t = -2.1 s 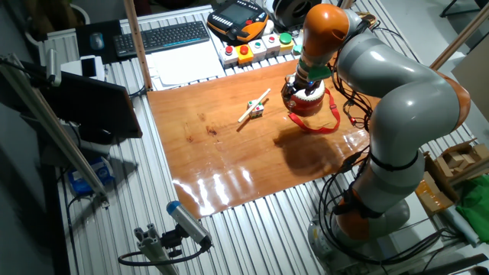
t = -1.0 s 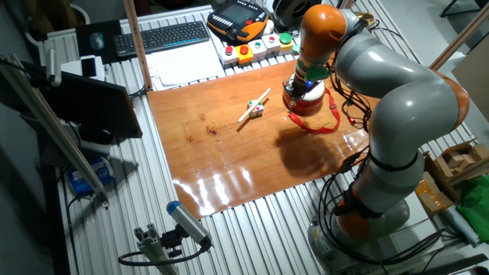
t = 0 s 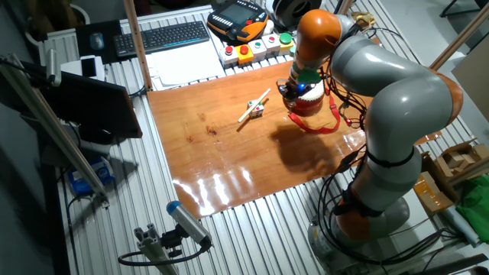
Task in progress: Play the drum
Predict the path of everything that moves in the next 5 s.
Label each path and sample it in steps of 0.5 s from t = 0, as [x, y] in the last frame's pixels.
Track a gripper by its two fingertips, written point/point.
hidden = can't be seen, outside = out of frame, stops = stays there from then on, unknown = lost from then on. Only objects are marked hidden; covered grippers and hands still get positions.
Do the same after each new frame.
robot gripper: [292, 105]/[282, 87] [291, 106]/[279, 89] [290, 107]/[276, 90] [289, 108]/[274, 92] [287, 109]/[272, 93] [285, 109]/[269, 95] [283, 110]/[267, 96] [282, 112]/[264, 99] stops

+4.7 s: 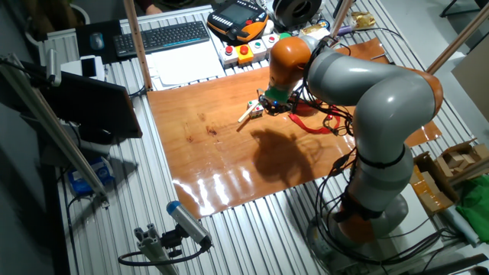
robot gripper: [281, 112]/[264, 100] [281, 112]/[263, 100] [280, 112]/[263, 100] [279, 112]/[262, 100] [274, 112]/[256, 101] [268, 113]/[251, 102] [264, 114]/[247, 102] [260, 114]/[243, 102] [260, 115]/[243, 104] stops

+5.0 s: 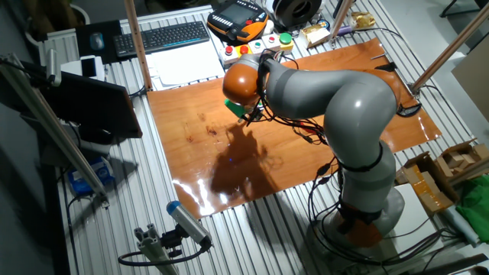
robot gripper: [257, 118]/[240, 106] [256, 118]/[239, 106] [256, 118]/[239, 106] [256, 118]/[239, 106] [256, 118]/[239, 106] [256, 118]/[239, 107] [254, 117]/[241, 108] [251, 115]/[244, 110] [249, 114]/[246, 112] stops

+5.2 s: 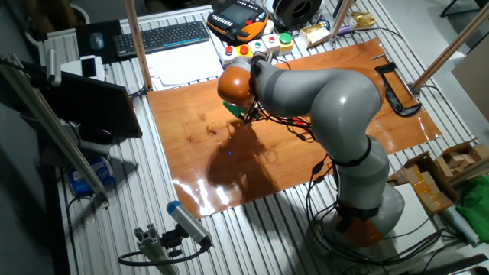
wooden drumstick: [259, 105] [266, 103] [272, 102] [280, 102] [281, 102] [282, 101] [283, 99] [284, 97] [285, 95] [286, 92] [292, 91]
robot gripper: [254, 114]/[251, 112] [261, 112]/[258, 109] [267, 111]/[264, 108] [275, 111]/[272, 108] [275, 110]/[272, 108] [276, 109]/[273, 107] [278, 107]/[275, 105] [279, 106]/[276, 104] [280, 103]/[277, 101] [280, 101]/[277, 98] [286, 99]/[283, 97]

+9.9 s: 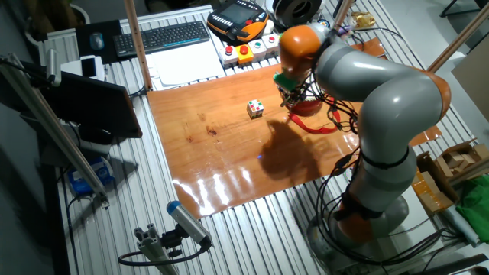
wooden drumstick: [296, 89] [295, 92] [296, 92] [296, 92] [296, 91] [290, 92] [282, 99] [273, 106] [268, 111] [266, 113] [266, 115]
robot gripper: [290, 98]/[287, 95] [290, 100]/[287, 97] [290, 100]/[287, 98] [291, 100]/[288, 98] [290, 100]/[287, 98] [285, 101]/[282, 99] [276, 107]/[273, 105] [267, 115]/[264, 112] [263, 119]/[260, 117] [261, 122]/[258, 119] [261, 123]/[258, 121]

